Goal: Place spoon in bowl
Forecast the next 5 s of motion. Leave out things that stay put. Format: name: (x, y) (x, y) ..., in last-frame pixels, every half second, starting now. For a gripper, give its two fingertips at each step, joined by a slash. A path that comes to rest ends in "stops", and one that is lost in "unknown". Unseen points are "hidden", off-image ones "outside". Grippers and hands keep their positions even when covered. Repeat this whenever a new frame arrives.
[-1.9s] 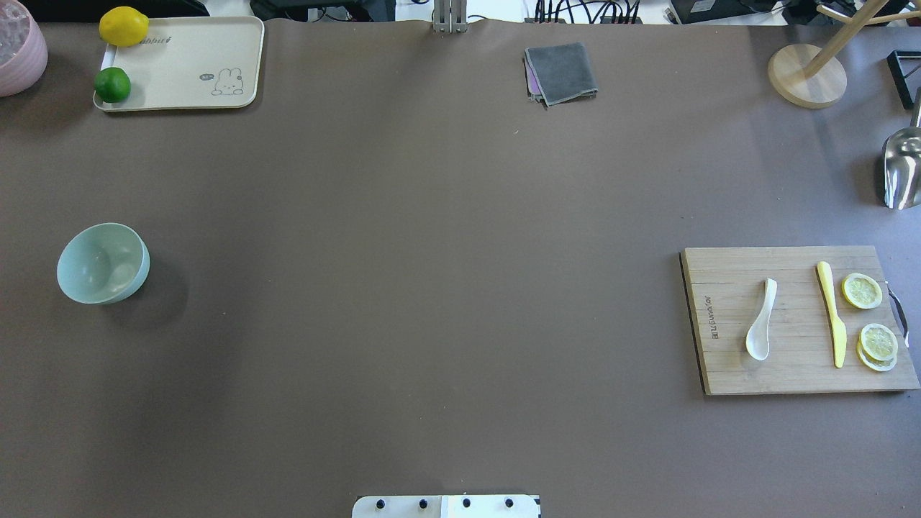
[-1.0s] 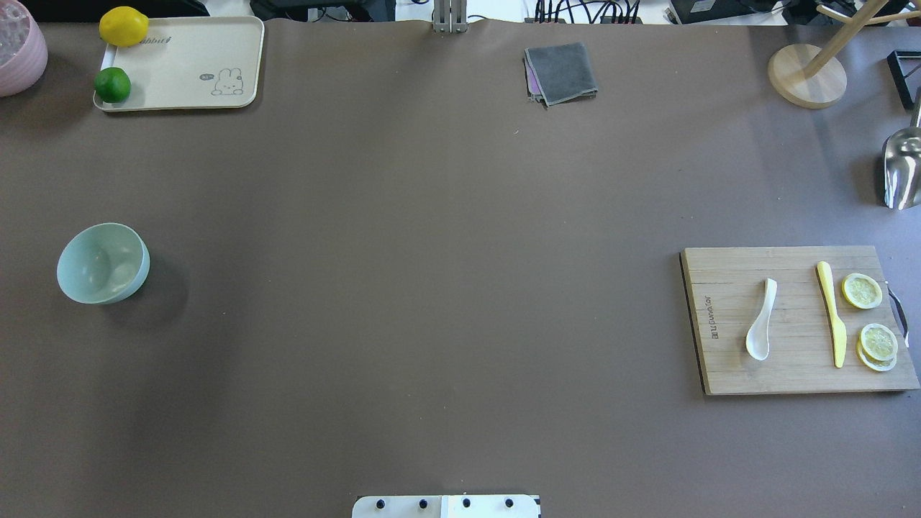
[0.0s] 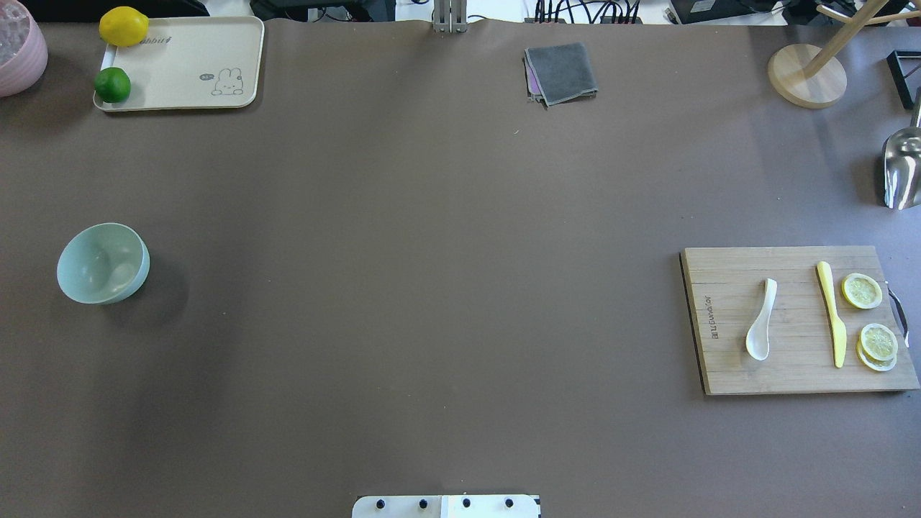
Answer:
light green bowl: (104, 263) (104, 263) (104, 263) (104, 263) (104, 263) (104, 263) (109, 265) (120, 268) (142, 209) (261, 154) (406, 165)
robot's left gripper: outside outside outside outside outside (27, 220)/(71, 220) (63, 249)/(102, 251) (91, 267)/(105, 268) (96, 210)/(98, 210) (210, 145)/(212, 145) (364, 175)/(367, 175)

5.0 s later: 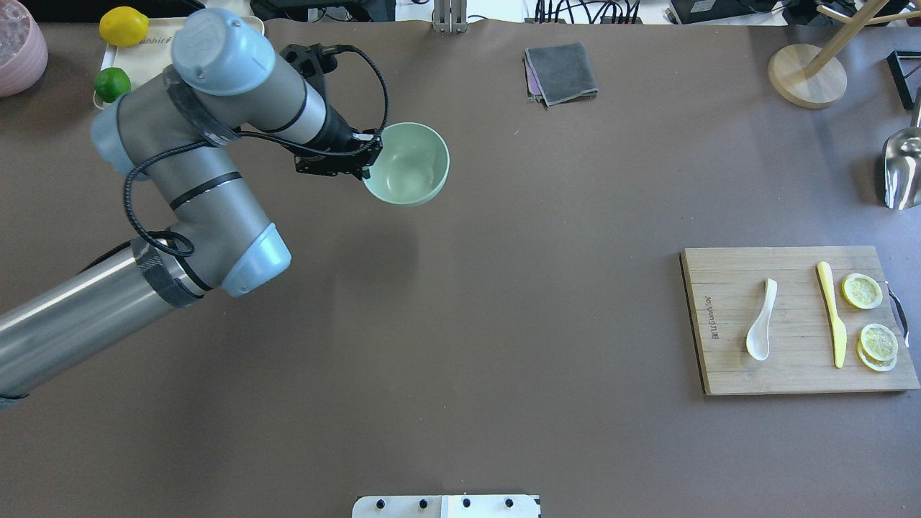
light green bowl: (406, 164) (435, 209) (420, 222) stops
robot's left gripper: (363, 175)/(365, 174) (395, 215)/(398, 215) (381, 224)/(384, 223) (352, 174)/(388, 168) (260, 109)/(316, 107) (243, 98)/(300, 99) stops
robot's right gripper: outside outside outside (910, 129)/outside (807, 175)/(862, 189) (802, 245)/(858, 263) (772, 274)/(827, 294) (740, 283)/(794, 299) (740, 286)/(775, 296) (747, 290)/(783, 301) (755, 295)/(784, 304)

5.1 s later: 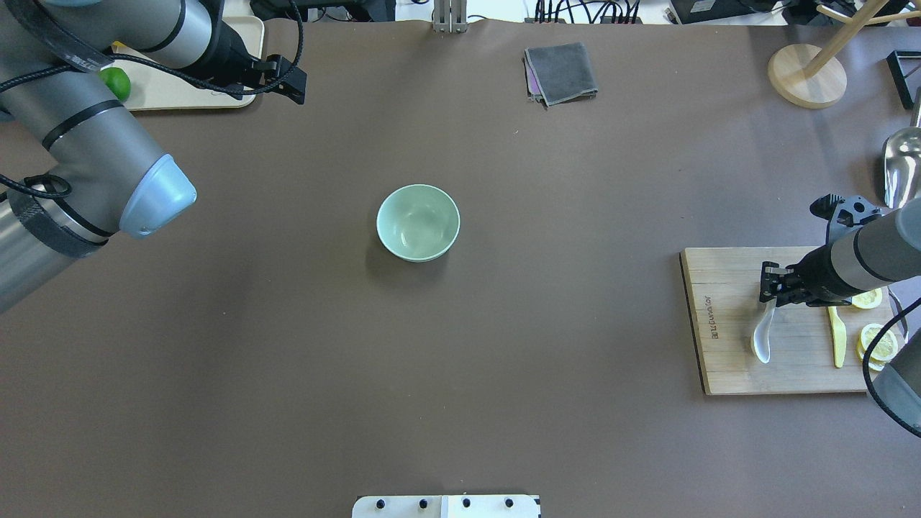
white ceramic spoon: (764, 327) (759, 316) (686, 254) (579, 190) (481, 165) (427, 181) (414, 204) (415, 212) stops
robot's left gripper: (244, 92)/(300, 97) (243, 92)/(300, 97) (217, 81)/(274, 89) (119, 70)/(178, 78) (39, 67)/(101, 73) outside/(55, 75) outside/(49, 77) outside/(50, 75) outside/(41, 68) outside/(17, 84) outside
robot's right gripper: (759, 296)/(777, 302) (753, 288)/(763, 291) (694, 227)/(704, 231) (582, 157)/(592, 160) (480, 128)/(490, 130) (429, 147)/(439, 149) (415, 170)/(425, 171) (415, 172)/(439, 175) (442, 135)/(498, 142) (586, 131)/(643, 134) (737, 145)/(798, 138)

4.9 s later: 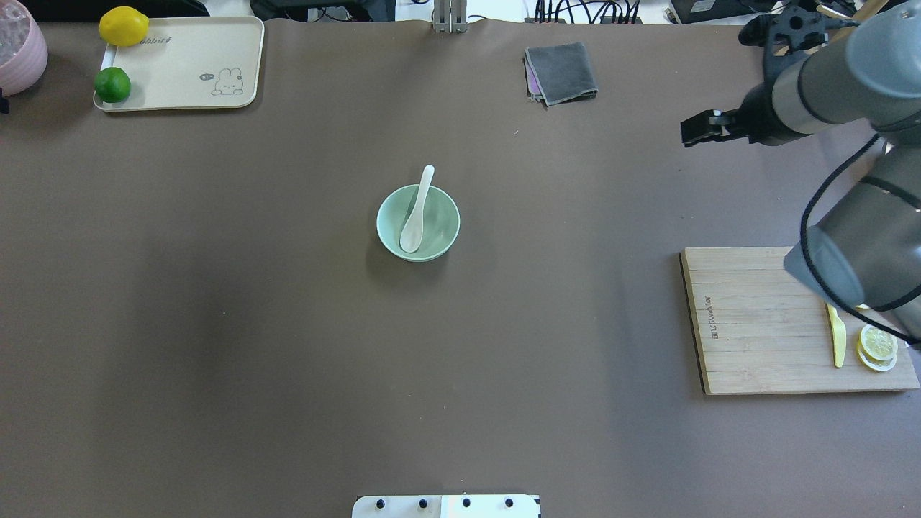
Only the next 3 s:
robot's left gripper: outside/(2, 106) outside outside outside outside stops
robot's right gripper: (682, 140)/(742, 137) (892, 152)/outside outside outside outside outside outside

